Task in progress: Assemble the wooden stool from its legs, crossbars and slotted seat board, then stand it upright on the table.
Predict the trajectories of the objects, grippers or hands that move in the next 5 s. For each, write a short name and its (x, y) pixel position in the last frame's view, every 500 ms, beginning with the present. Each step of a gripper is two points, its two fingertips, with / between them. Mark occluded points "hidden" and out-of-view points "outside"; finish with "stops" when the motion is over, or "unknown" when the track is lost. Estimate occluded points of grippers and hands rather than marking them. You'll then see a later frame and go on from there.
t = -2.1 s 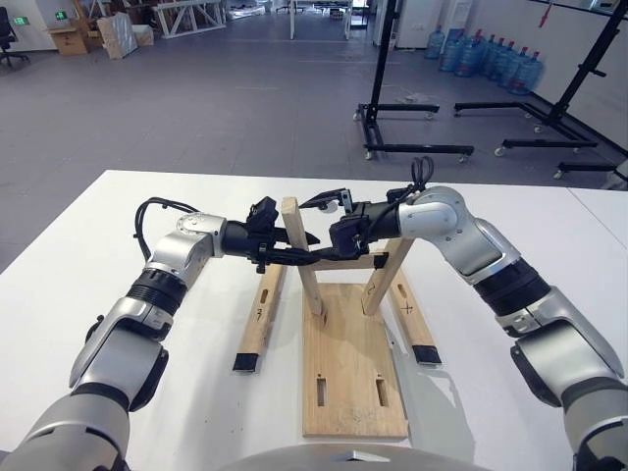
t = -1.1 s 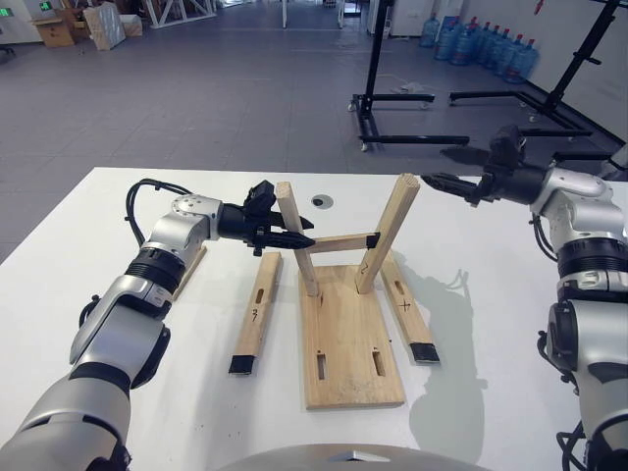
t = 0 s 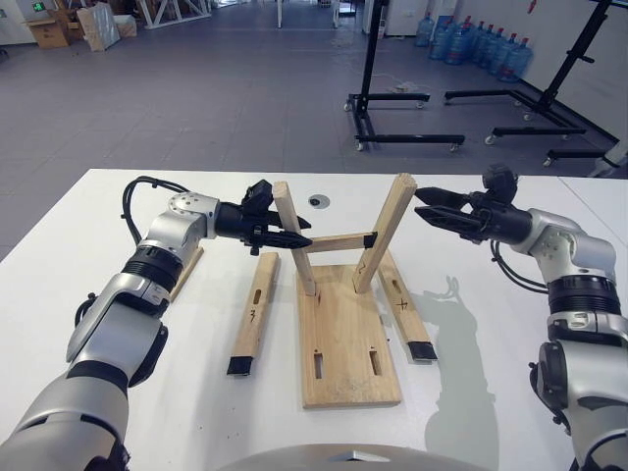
partly assembled wooden stool: (344, 298) (339, 296) (332, 294) (326, 293) (327, 293) (327, 298) (329, 300) (330, 300) (330, 300) (329, 300) (323, 295)
short wooden crossbar: (185, 275) (181, 276) (179, 277) (179, 277) (179, 277) (179, 277) (179, 277) (181, 278) (180, 274) (217, 243) (293, 197)
left gripper: (312, 227)/(312, 242) (307, 225)/(307, 241) (301, 224)/(301, 239) (295, 223)/(296, 239) (297, 224)/(297, 240) (245, 249)/(253, 274) (191, 272)/(210, 289) (157, 287)/(186, 286) (160, 289)/(183, 288) (198, 266)/(215, 270) (266, 231)/(283, 242)
right gripper: (414, 209)/(415, 192) (413, 208)/(408, 190) (409, 210)/(400, 192) (401, 215)/(391, 194) (385, 249)/(381, 221) (401, 189)/(414, 169) (411, 160)/(442, 151) (409, 172)/(447, 174) (403, 173)/(438, 176) (408, 165)/(452, 176) (398, 175)/(449, 189)

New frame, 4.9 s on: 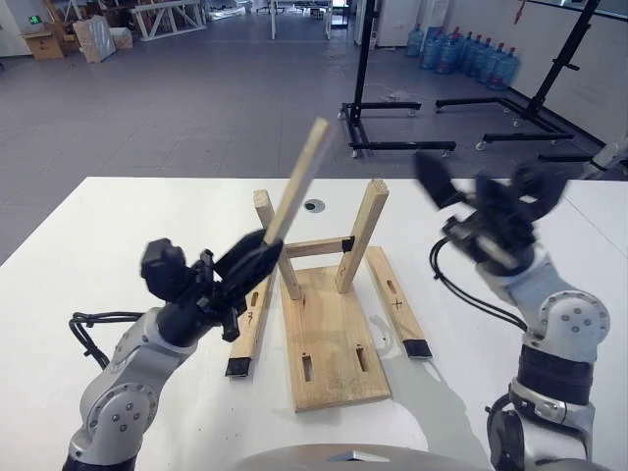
partly assembled wooden stool: (328, 300) (306, 272) stops
short wooden crossbar: (293, 190) (290, 223) (299, 190) (304, 195) (308, 200) (313, 205) (372, 242) (403, 251) stops
left gripper: (265, 230)/(283, 241) (272, 237)/(285, 245) (275, 209)/(289, 223) (277, 213)/(293, 228) (280, 217)/(297, 233) (283, 222)/(300, 237) (238, 226)/(265, 236) (206, 228)/(238, 234) (207, 223)/(239, 230) stops
right gripper: (416, 153)/(479, 177) (328, 264)/(329, 238) (327, 199)/(334, 199) (323, 192)/(332, 192) (320, 184)/(330, 185) (317, 177)/(329, 179) (373, 217)/(385, 218) (401, 228)/(413, 228) (392, 228)/(405, 230) (391, 231)/(406, 233) (396, 231)/(412, 233)

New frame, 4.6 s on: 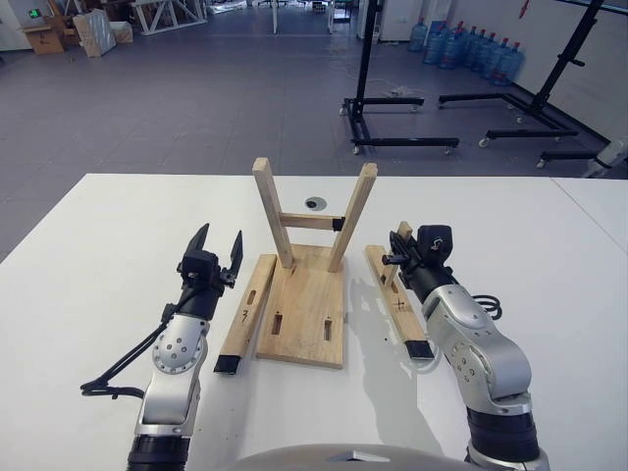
short wooden crossbar: (396, 254) (401, 256) (404, 261) (405, 262) (404, 260) (410, 262) (415, 251) (419, 241) (421, 236) stops
wooden leg marked 4: (398, 301) (398, 301) (398, 302) (398, 303) (399, 303) (403, 302) (409, 288) (414, 275) (416, 270) stops
left gripper: (209, 223)/(240, 230) (211, 226)/(243, 232) (213, 227)/(245, 234) (217, 226)/(248, 234) (220, 227)/(251, 235) (219, 227)/(250, 235) (222, 224)/(252, 233) (225, 222)/(255, 231) stops
right gripper: (391, 232)/(406, 234) (397, 232)/(412, 234) (399, 237)/(415, 239) (400, 238)/(417, 240) (400, 236)/(416, 238) (406, 239)/(422, 241) (411, 230)/(426, 232) (415, 220)/(431, 222) stops

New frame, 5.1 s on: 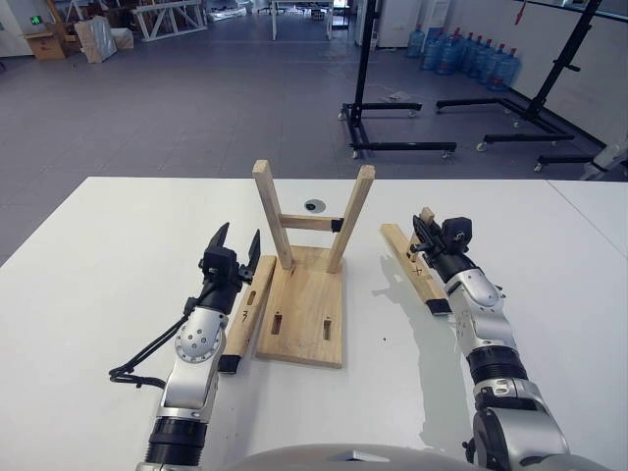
short wooden crossbar: (420, 235) (422, 234) (422, 234) (422, 234) (420, 236) (421, 236) (424, 238) (424, 238) (441, 198) (487, 72) (345, 202)
wooden leg marked 4: (416, 269) (415, 270) (415, 270) (415, 270) (414, 272) (416, 270) (416, 271) (415, 272) (416, 232) (401, 107) (285, 243)
left gripper: (229, 222)/(259, 229) (229, 218)/(258, 225) (226, 217)/(256, 225) (225, 217)/(255, 225) (228, 221)/(257, 229) (226, 225)/(255, 232) (228, 228)/(258, 234) (230, 230)/(260, 235) (236, 229)/(265, 236) (265, 224)/(285, 240) (275, 222)/(295, 237)
right gripper: (414, 216)/(430, 218) (402, 240)/(427, 239) (409, 215)/(436, 213) (441, 103)/(476, 103) (402, 173)/(430, 168) (488, 141)/(530, 145) (434, 227)/(472, 226) (402, 278)/(435, 274) (407, 244)/(433, 240) (399, 138)/(419, 132) (311, 280)/(319, 252)

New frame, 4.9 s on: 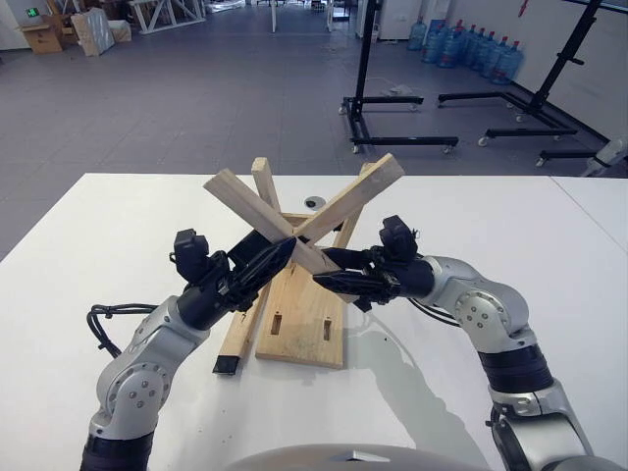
short wooden crossbar: (348, 200) (333, 211) (297, 212) (271, 232) (298, 264) (315, 272) (320, 284) (323, 289) (321, 297) stops
wooden leg marked 4: (287, 240) (276, 253) (240, 250) (209, 252) (243, 265) (264, 266) (267, 275) (269, 285) (263, 295) stops
left gripper: (274, 223)/(296, 237) (279, 220)/(291, 233) (253, 215)/(260, 228) (232, 223)/(238, 241) (270, 243)/(274, 264) (291, 247)/(292, 269) (296, 261)/(296, 285) (294, 283)/(296, 310) (262, 291)/(277, 329) (231, 303)/(256, 328) (225, 307)/(258, 312)
right gripper: (313, 278)/(321, 250) (303, 288)/(310, 260) (316, 275)/(323, 249) (351, 243)/(361, 224) (355, 238)/(367, 225) (355, 238)/(366, 226) (351, 239)/(363, 226) (347, 240)/(358, 227) (352, 244)/(363, 232) (356, 255)/(369, 245) (352, 258)/(366, 248)

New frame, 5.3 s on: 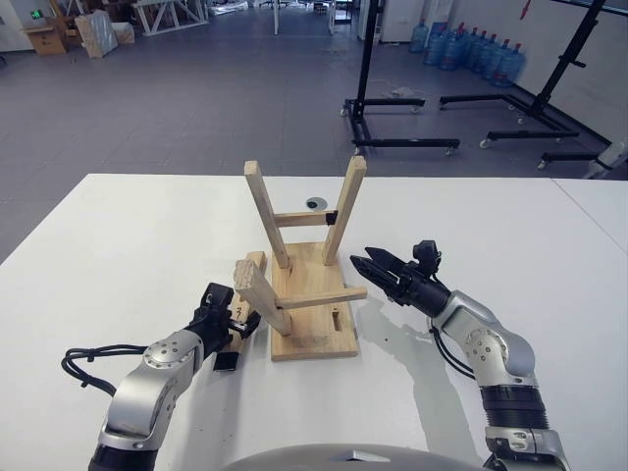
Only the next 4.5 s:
partly assembled wooden stool: (308, 266) (308, 266) (308, 266) (308, 266) (306, 269) (304, 272) (304, 272) (303, 273) (288, 268) (281, 264)
short wooden crossbar: (321, 298) (321, 298) (321, 298) (321, 298) (324, 301) (328, 303) (328, 303) (324, 306) (290, 302) (279, 296)
wooden leg marked 3: (240, 311) (231, 303) (205, 278) (245, 207) (298, 189) (316, 210) (327, 211) (374, 265) (369, 286) (351, 283)
wooden leg marked 4: (262, 297) (262, 297) (262, 297) (262, 297) (265, 303) (269, 309) (269, 309) (263, 309) (228, 297) (218, 290)
left gripper: (227, 309)/(259, 313) (219, 298)/(245, 300) (194, 276)/(218, 275) (226, 214)/(248, 220) (275, 197)/(290, 212) (293, 215)/(302, 233) (280, 201)/(289, 222) (210, 182)/(225, 200) (192, 187)/(209, 200) (193, 188)/(211, 202)
right gripper: (350, 256)/(364, 247) (348, 255)/(362, 247) (347, 253)/(360, 246) (353, 200)/(364, 198) (341, 163)/(340, 158) (324, 163)/(313, 152) (326, 175)/(322, 161) (371, 241)/(364, 223) (363, 278)/(357, 253) (340, 284)/(336, 256)

